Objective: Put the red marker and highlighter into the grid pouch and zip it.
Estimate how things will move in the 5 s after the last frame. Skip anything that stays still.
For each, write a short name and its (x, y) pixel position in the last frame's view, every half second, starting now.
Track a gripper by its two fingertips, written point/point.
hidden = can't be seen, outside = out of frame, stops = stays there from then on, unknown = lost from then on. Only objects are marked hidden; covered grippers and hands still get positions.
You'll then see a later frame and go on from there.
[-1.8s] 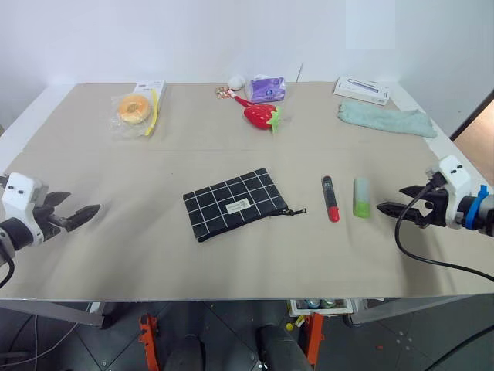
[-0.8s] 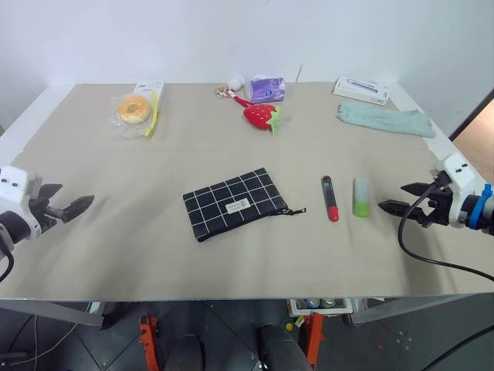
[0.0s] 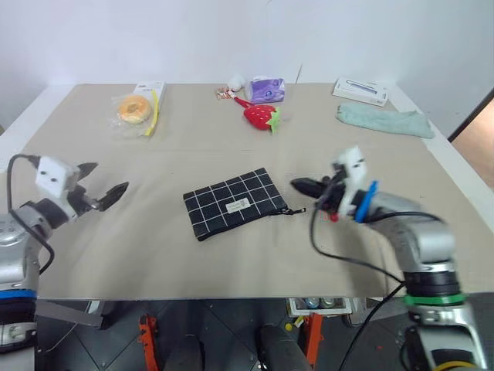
black grid pouch: (235, 204) (235, 204) (235, 204) (235, 205) (235, 204) (235, 200) (237, 199) (239, 196) (241, 194) (243, 195) (245, 197)
left gripper: (98, 164)/(129, 182) (179, 183)/(184, 220) (200, 207)/(195, 239) (214, 205)/(209, 232) (218, 213)/(215, 222) (220, 213)/(218, 218) (222, 213)/(220, 218) (224, 213)/(223, 217) (227, 212)/(226, 217) (230, 211)/(228, 215) (231, 210)/(229, 215)
right gripper: (289, 182)/(301, 180) (267, 203)/(271, 200) (267, 204)/(271, 201) (267, 205)/(271, 202) (267, 207)/(271, 204) (272, 202)/(297, 190) (276, 215)/(288, 203) (265, 223)/(271, 215) (251, 229)/(255, 225) (259, 226)/(266, 217) (276, 219)/(286, 207)

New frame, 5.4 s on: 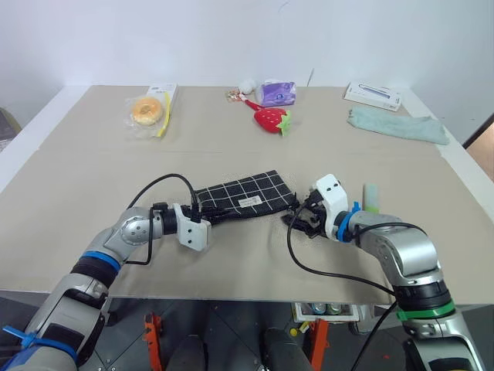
left gripper: (231, 210)/(229, 215) (231, 210)/(229, 215) (231, 209)/(230, 213) (234, 208)/(232, 213) (236, 198)/(235, 203) (236, 191)/(236, 196) (236, 186)/(236, 191) (231, 197)/(231, 202) (229, 207)/(229, 211) (230, 207)/(230, 212) (234, 205)/(234, 210)
right gripper: (281, 218)/(293, 205) (282, 210)/(285, 207) (261, 220)/(265, 217) (267, 220)/(270, 216) (258, 225)/(261, 221) (257, 231)/(260, 227) (243, 229)/(246, 226) (254, 232)/(266, 216) (269, 227)/(281, 210) (272, 212)/(276, 208) (267, 217)/(270, 213)

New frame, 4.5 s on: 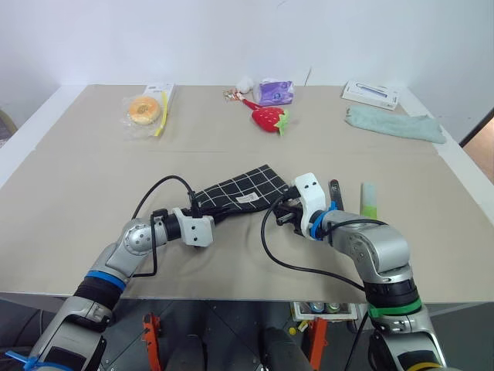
red and black marker: (333, 199) (333, 199) (333, 199) (333, 199) (333, 199) hidden (334, 200) (329, 197) (319, 198) (320, 207) (309, 199)
left gripper: (230, 207)/(230, 212) (234, 205)/(234, 210) (236, 201)/(236, 205) (235, 192)/(236, 197) stops
right gripper: (272, 212)/(276, 208) (267, 217)/(270, 213) (256, 223)/(259, 219) (239, 230)/(242, 226) (251, 225)/(258, 217) (285, 210)/(300, 197) (319, 203)/(337, 196) (321, 204)/(335, 198) (320, 206)/(327, 198) (324, 214)/(329, 205) (313, 207)/(318, 198)

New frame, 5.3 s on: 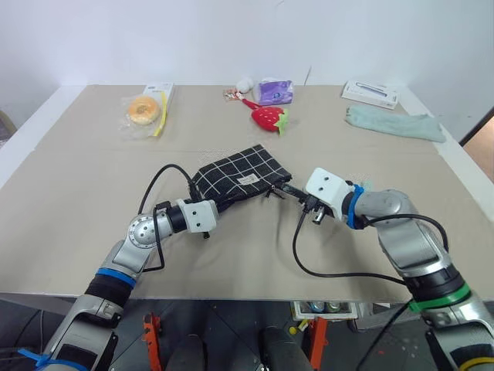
black grid pouch: (241, 175) (241, 178) (242, 183) (247, 176) (257, 164) (262, 167) (272, 185) (274, 191) (274, 186) stops
red and black marker: (294, 192) hidden hidden hidden hidden (276, 188) hidden hidden hidden (276, 188) (278, 188)
left gripper: (238, 193)/(239, 198) (238, 194)/(239, 198) (238, 194)/(239, 199) (240, 196)/(240, 201) (245, 199)/(245, 203) (249, 195)/(249, 199) (249, 192)/(249, 196) (249, 189)/(249, 193) (247, 185)/(248, 188) stops
right gripper: (298, 200)/(303, 192) (277, 198)/(281, 190) (252, 199)/(257, 191) (256, 196)/(260, 188) (271, 194)/(272, 185) (272, 197)/(273, 188) (273, 200)/(274, 191) (285, 199)/(291, 191) (321, 198)/(341, 192) (349, 202)/(379, 200) (363, 210)/(381, 208)

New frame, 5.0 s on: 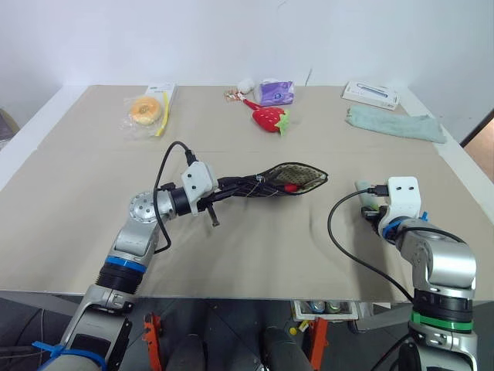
black grid pouch: (276, 182) (278, 182) (279, 183) (282, 184) (284, 186) (282, 187) (284, 188) (283, 186) (287, 186) (284, 190) (284, 199)
green highlighter: (368, 200) (329, 153) (301, 179) (296, 186) (299, 186) hidden hidden hidden (301, 189) hidden hidden
left gripper: (247, 181)/(248, 185) (249, 182)/(249, 185) (251, 183)/(252, 187) (252, 184)/(253, 187) (253, 185)/(254, 188) (253, 184)/(254, 188) (254, 183)/(255, 187) (254, 182)/(255, 186) (254, 183)/(255, 187) (253, 187)/(254, 193) (252, 198)/(254, 209)
right gripper: (363, 210)/(381, 208) (335, 169)/(345, 150) (311, 188)/(316, 170) (291, 195)/(292, 165) (287, 199)/(283, 160) (276, 187)/(276, 181) (288, 193)/(288, 171) (288, 184)/(288, 179) (322, 175)/(323, 170) (369, 174)/(374, 164) (364, 177)/(382, 148)

